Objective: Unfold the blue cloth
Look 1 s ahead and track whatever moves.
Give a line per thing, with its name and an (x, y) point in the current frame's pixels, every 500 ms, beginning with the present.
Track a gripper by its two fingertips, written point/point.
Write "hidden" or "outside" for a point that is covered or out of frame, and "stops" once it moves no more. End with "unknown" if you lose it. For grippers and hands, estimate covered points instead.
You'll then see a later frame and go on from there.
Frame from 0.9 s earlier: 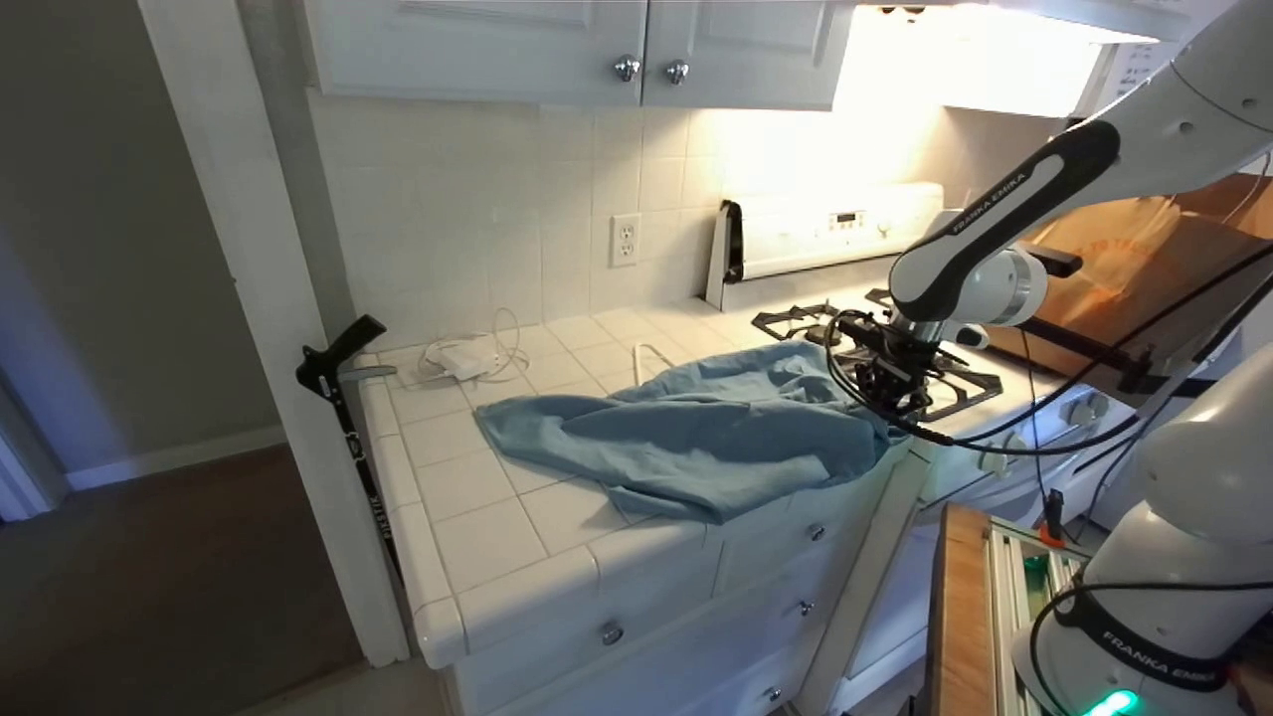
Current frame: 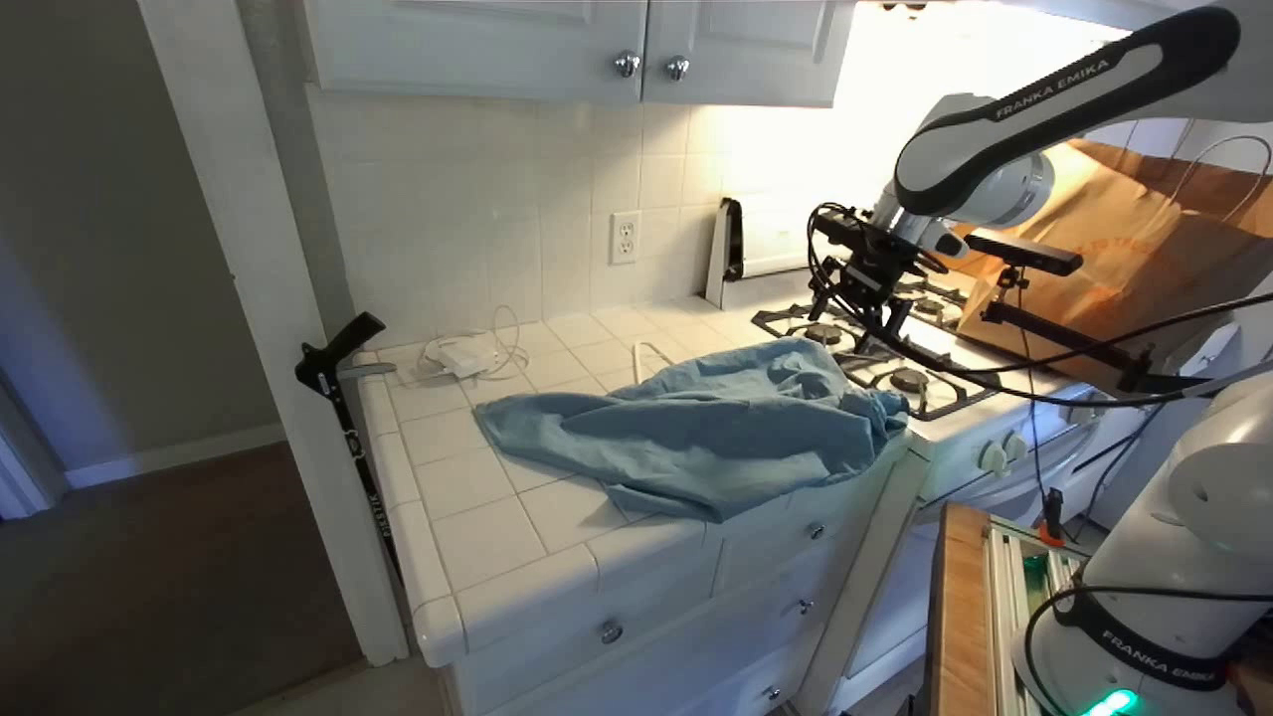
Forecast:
gripper: (856, 351)/(814, 321) (829, 305)/(788, 278) (814, 287)/(775, 263)

